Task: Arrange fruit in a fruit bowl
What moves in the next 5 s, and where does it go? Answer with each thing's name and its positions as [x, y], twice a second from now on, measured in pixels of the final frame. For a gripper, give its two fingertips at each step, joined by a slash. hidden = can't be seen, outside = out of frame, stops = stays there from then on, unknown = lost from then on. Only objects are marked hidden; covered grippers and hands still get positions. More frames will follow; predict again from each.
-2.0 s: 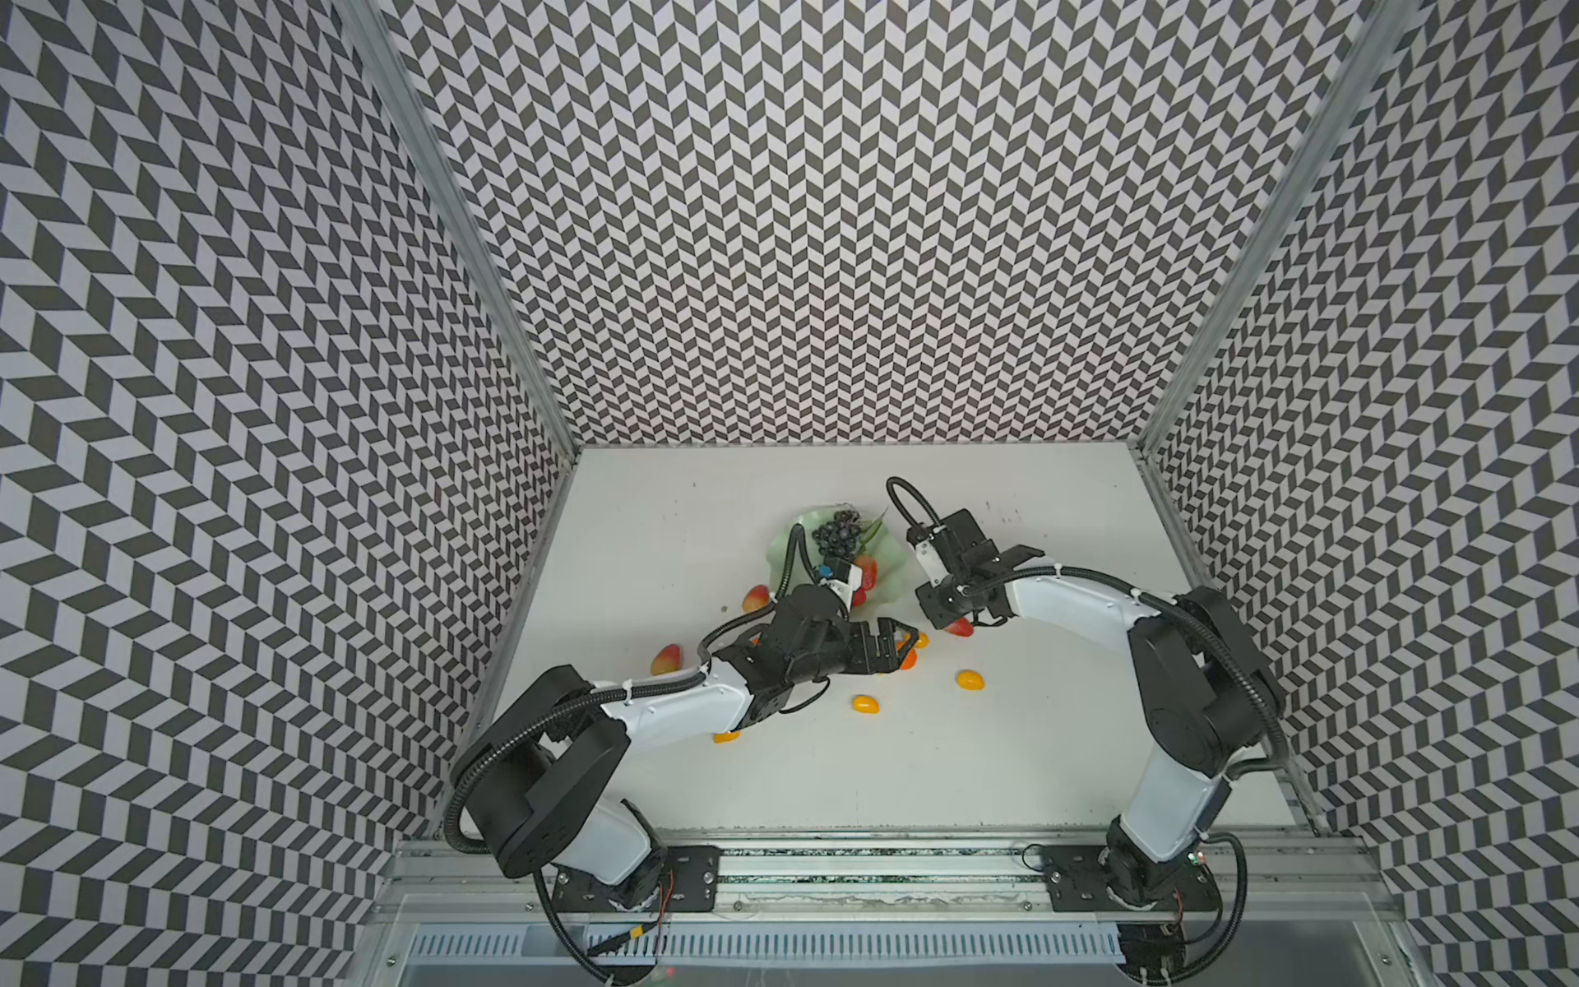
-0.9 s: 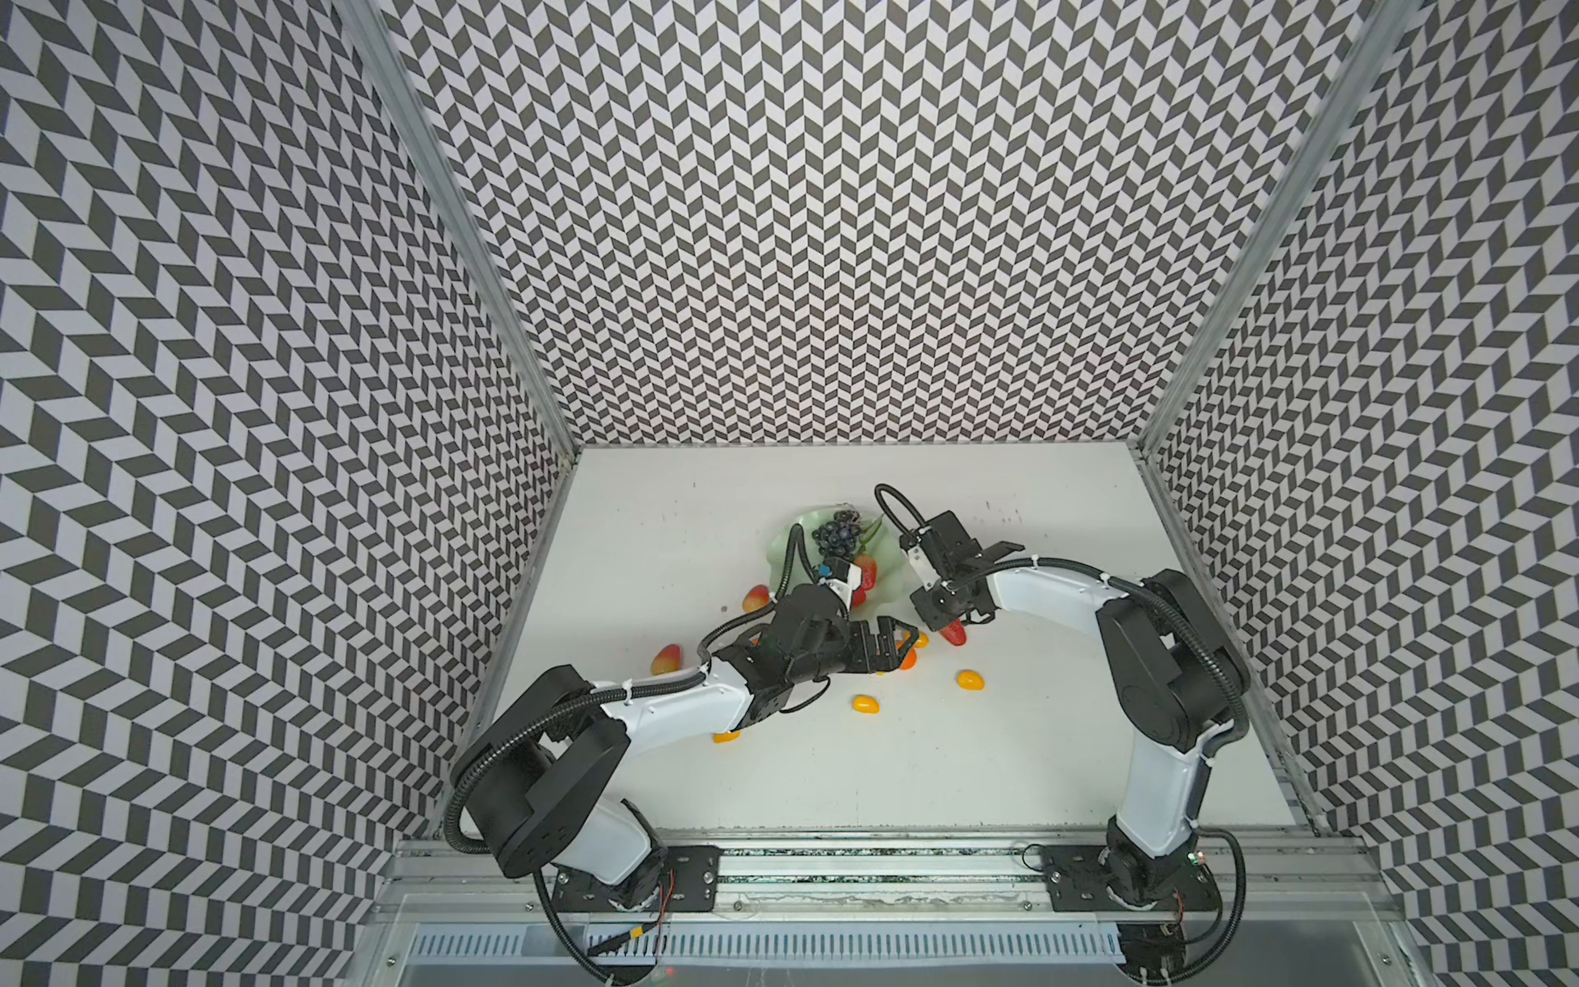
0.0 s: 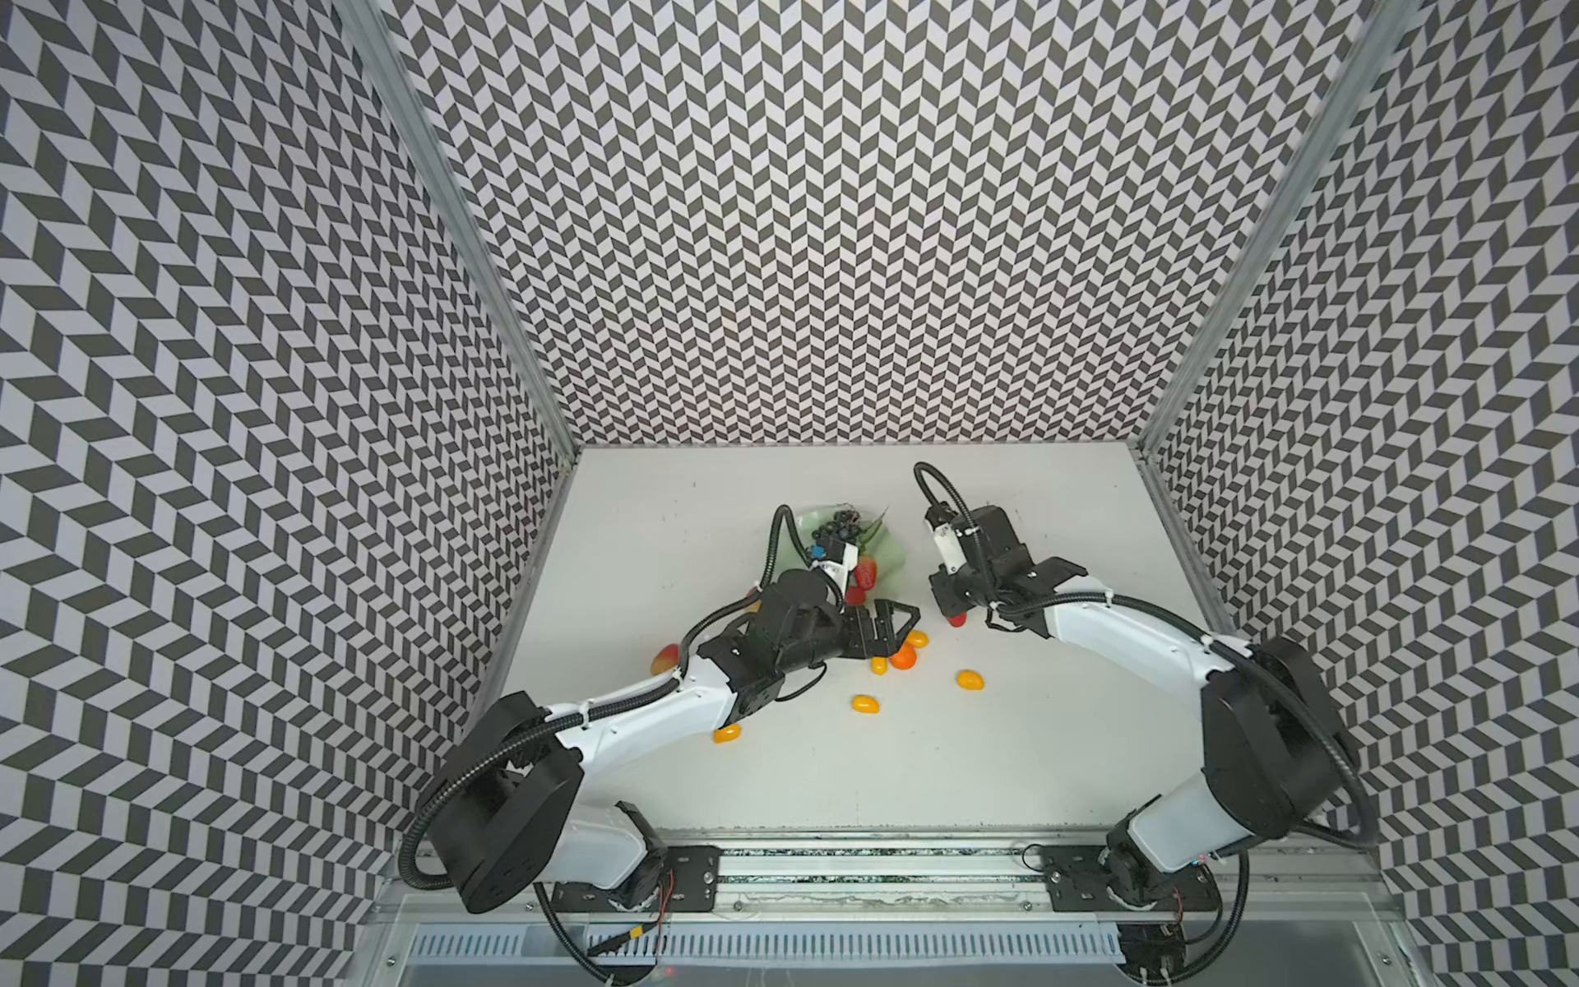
red-yellow pear: [955, 612] [935, 565] [886, 550] [863, 572] [841, 595] hidden hidden [856, 595] hidden hidden [856, 595]
left gripper: [920, 609]/[896, 649] [864, 575]/[851, 609] [826, 570]/[809, 609] [809, 570]/[789, 607] [792, 570]/[770, 605] [792, 570]/[770, 605] [789, 575]/[767, 609] [782, 582]/[765, 619] [706, 595]/[711, 627] [645, 592]/[655, 616] [607, 586]/[620, 606]
right gripper: [943, 614]/[965, 605] [938, 580]/[947, 558] [883, 563]/[896, 543] [859, 584]/[871, 563] [834, 605]/[846, 582] [834, 607]/[849, 582] [832, 602]/[849, 577] [832, 595]/[844, 570] [762, 632]/[775, 607] [708, 672]/[710, 639] [669, 702]/[667, 662]

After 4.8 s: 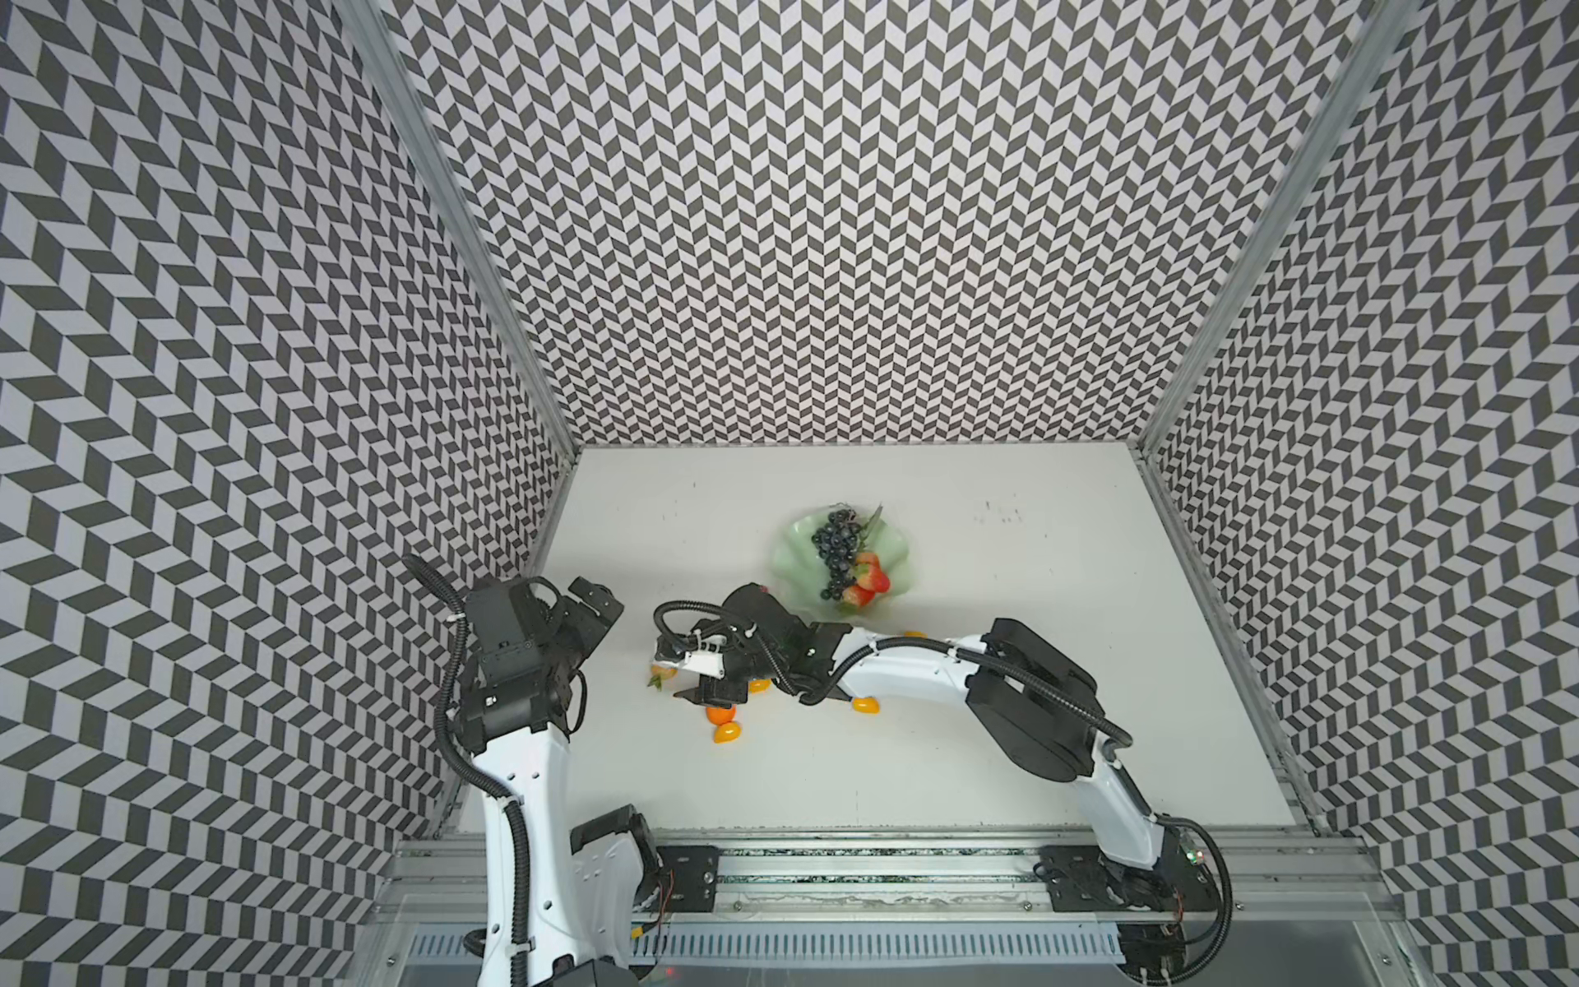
left gripper: [609, 590]/[622, 609] [604, 580]/[617, 600] [607, 580]/[619, 597] [607, 580]/[619, 597] [609, 577]/[622, 597] [607, 575]/[622, 592] [608, 559]/[621, 583] [636, 545]/[643, 578] [749, 539]/[738, 583] [830, 555]/[815, 596] [852, 555]/[837, 589]
right gripper: [676, 696]/[671, 659] [659, 711]/[661, 666] [664, 711]/[661, 671] [669, 706]/[664, 676] [669, 706]/[664, 676] [669, 703]/[664, 674] [683, 678]/[680, 648] [709, 641]/[708, 615] [786, 588]/[793, 566] [853, 581]/[863, 559] [871, 574]/[883, 555]

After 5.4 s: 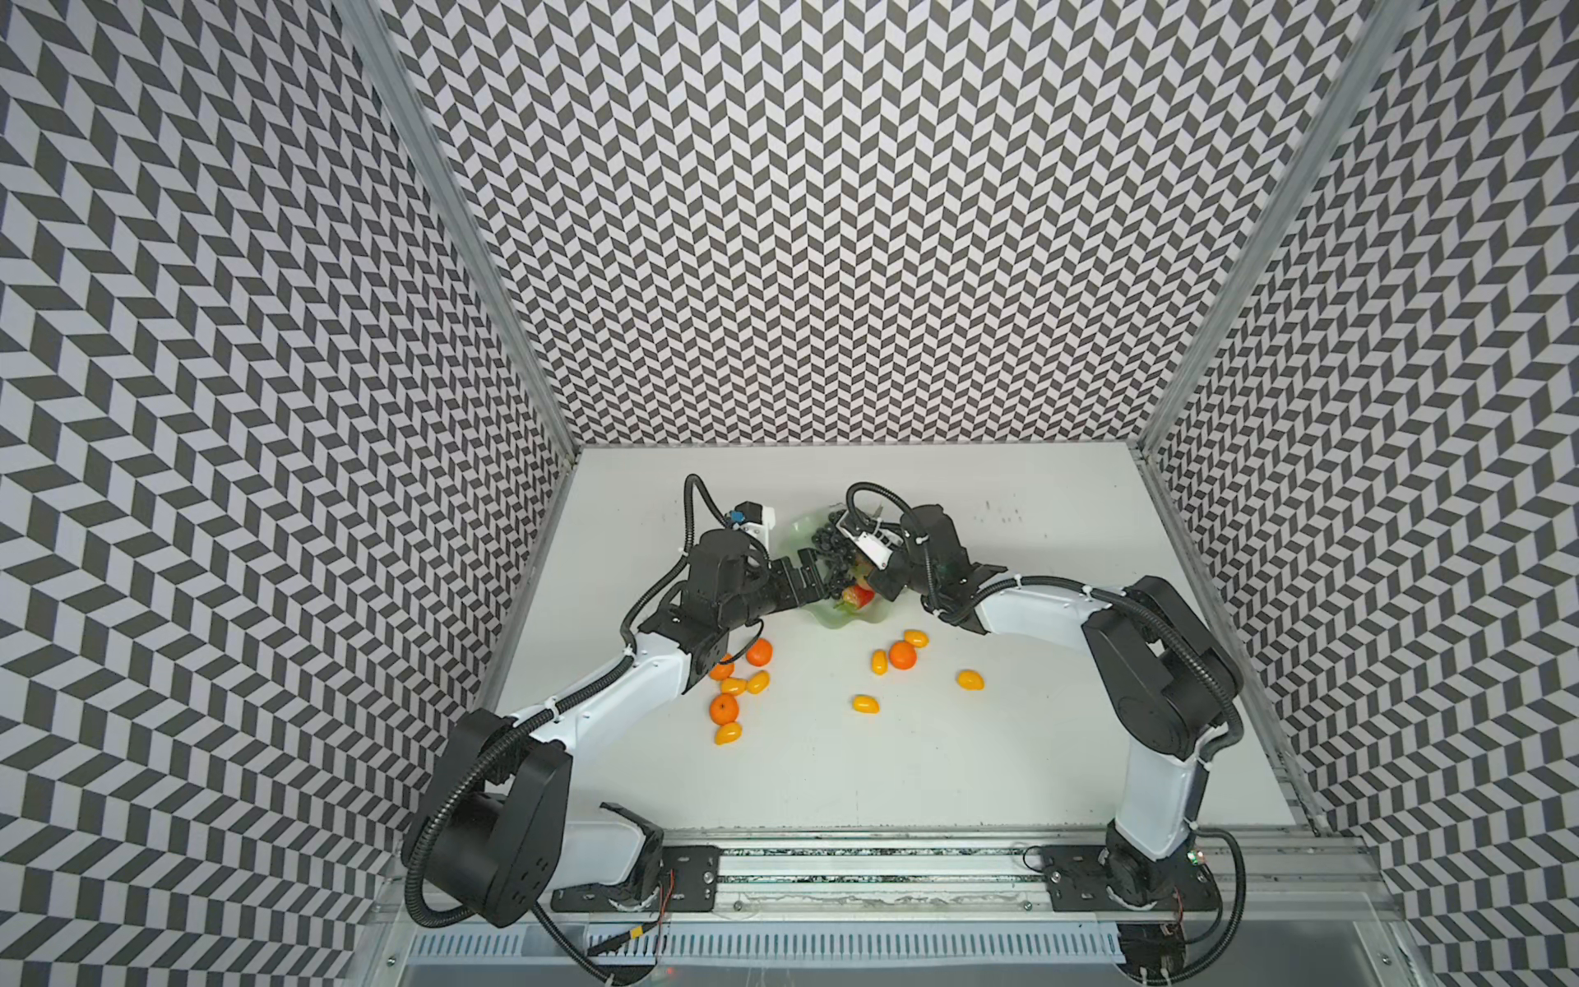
red-yellow pear: hidden hidden [755, 600] hidden hidden hidden hidden hidden hidden [804, 558] [826, 555]
left gripper: [854, 553]/[839, 587] [835, 557]/[822, 593] [769, 557]/[760, 596] [703, 568]/[696, 602] [693, 574]/[683, 608] [693, 575]/[681, 609] [694, 575]/[682, 609] [696, 575]/[683, 609] [715, 574]/[700, 611] [762, 570]/[740, 614] [789, 569]/[768, 612]
right gripper: [871, 572]/[883, 553] [864, 575]/[880, 550] [827, 583]/[840, 557] [745, 622]/[745, 592] [741, 624]/[743, 592] [740, 622]/[747, 596] [740, 619]/[747, 597] [741, 617]/[749, 595] [761, 605]/[768, 581] [807, 580]/[814, 553] [827, 576]/[834, 549]

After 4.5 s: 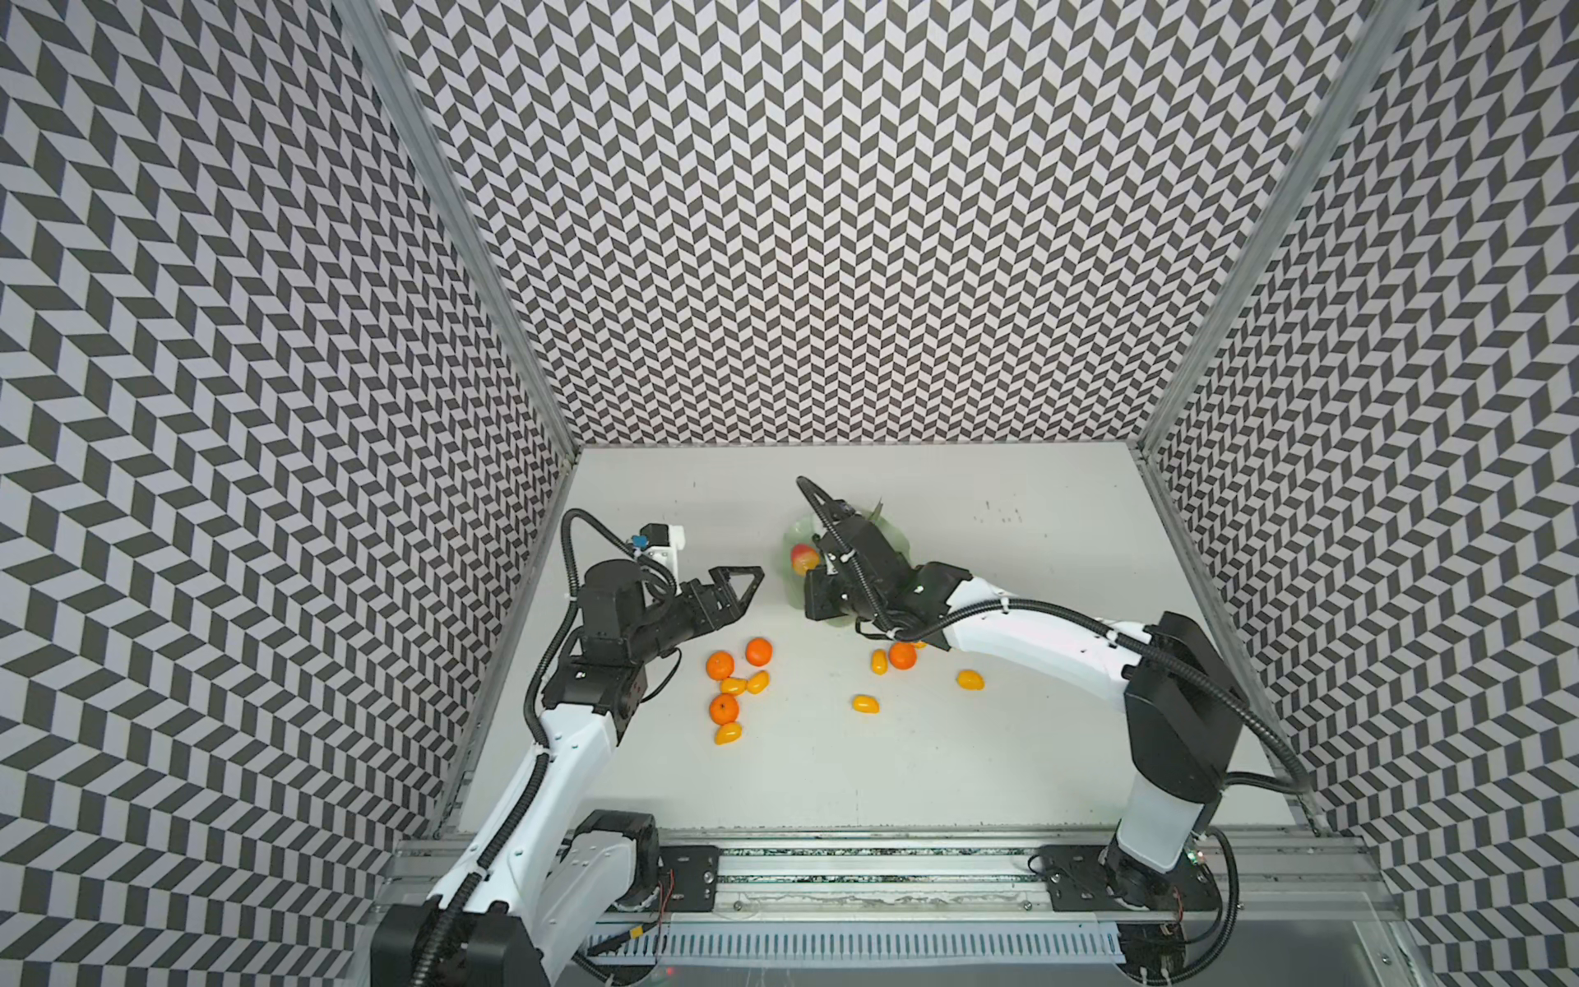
red-yellow pear: [804, 558] [826, 555] [848, 552] [866, 550] stops
small round orange: [903, 656] [903, 656] [903, 656] [903, 656] [903, 656] [903, 656] [903, 656] hidden hidden [903, 647] [889, 622]
left gripper: [762, 570]/[740, 614] [789, 569]/[768, 612] [815, 568]/[795, 609] [835, 568]/[815, 609] [841, 588]/[820, 635] [895, 662]/[865, 708] [908, 674]/[881, 717] [900, 667]/[872, 711] [894, 666]/[867, 712] [876, 646]/[851, 694] [839, 617]/[818, 663]
right gripper: [807, 580]/[814, 553] [827, 576]/[834, 549] [847, 573]/[855, 546] [866, 571]/[873, 543] [882, 590]/[888, 561] [906, 653]/[906, 626] [896, 662]/[900, 635] [889, 664]/[896, 640] [891, 664]/[899, 642] [895, 658]/[901, 635] [885, 634]/[888, 609]

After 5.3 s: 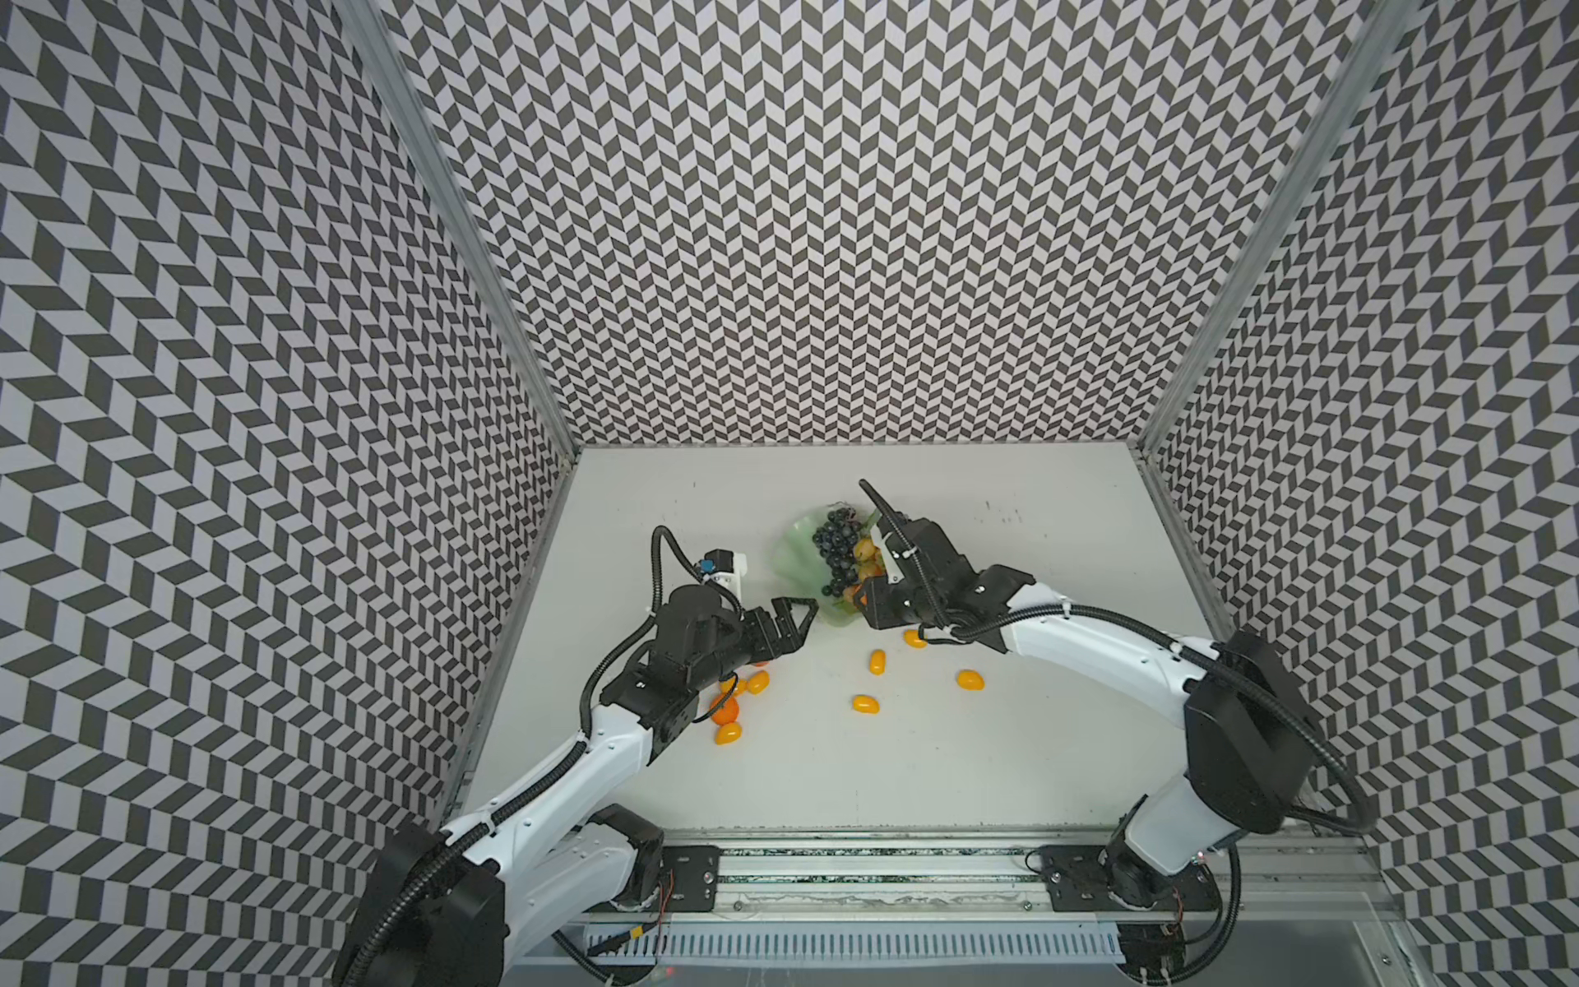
small round orange: [868, 600] hidden hidden [814, 577] hidden hidden hidden [814, 575] stops
left gripper: [817, 602]/[797, 646] [788, 579]/[772, 617] [780, 568]/[765, 602] [782, 568]/[767, 602] [770, 574]/[756, 611] [749, 588]/[741, 628] [727, 609]/[722, 646] [716, 620]/[708, 654] [715, 622]/[704, 654] [718, 622]/[706, 654] [729, 618]/[716, 653]
right gripper: [866, 612]/[868, 587] [813, 587]/[816, 564] [795, 578]/[799, 555] [797, 582]/[799, 553] [794, 582]/[795, 554] [772, 617]/[772, 588] [748, 661]/[746, 632] [743, 670]/[741, 643] [744, 668]/[745, 643] [745, 666]/[747, 642] [751, 657]/[753, 631]

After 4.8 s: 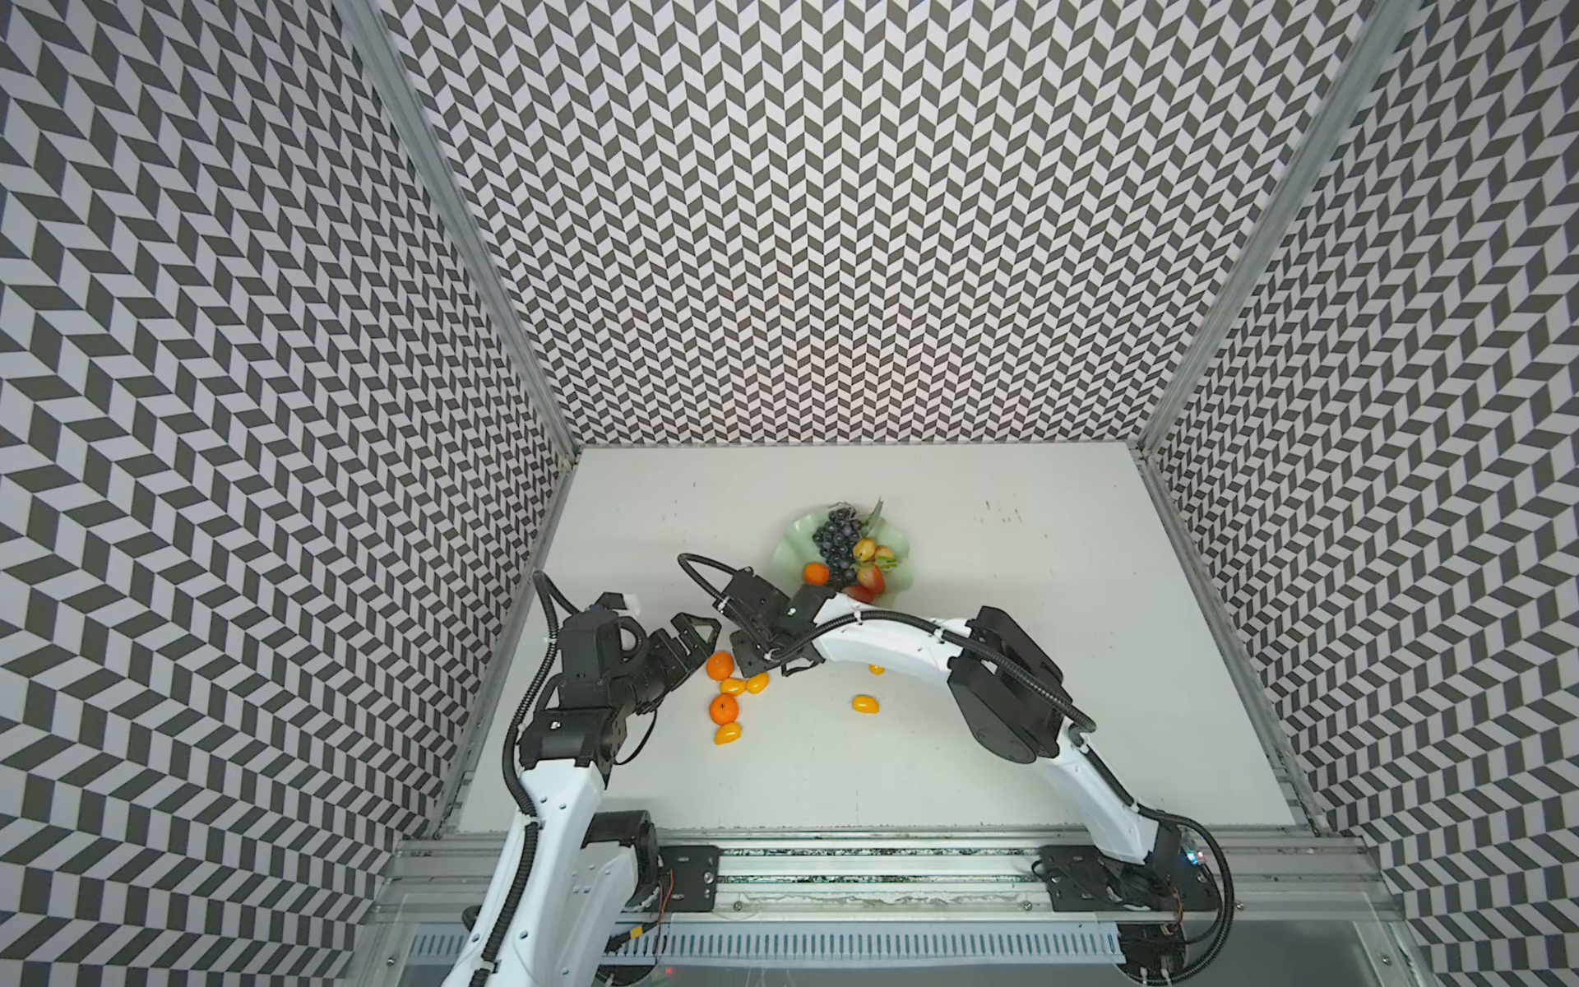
left gripper: [718, 622]/[706, 654] [746, 613]/[732, 652] [776, 599]/[760, 637] [796, 587]/[779, 621] [799, 578]/[784, 613] [797, 577]/[782, 612] [781, 587]/[770, 624] [743, 600]/[739, 637] [685, 606]/[689, 639] [651, 608]/[658, 635] [644, 609]/[651, 637]
right gripper: [745, 666]/[747, 642] [760, 642]/[761, 616] [788, 615]/[788, 589] [809, 596]/[809, 572] [807, 593]/[809, 570] [805, 594]/[807, 568] [813, 597]/[813, 569] [792, 630]/[788, 600] [735, 674]/[727, 643] [713, 682]/[706, 650] [706, 683]/[701, 654]

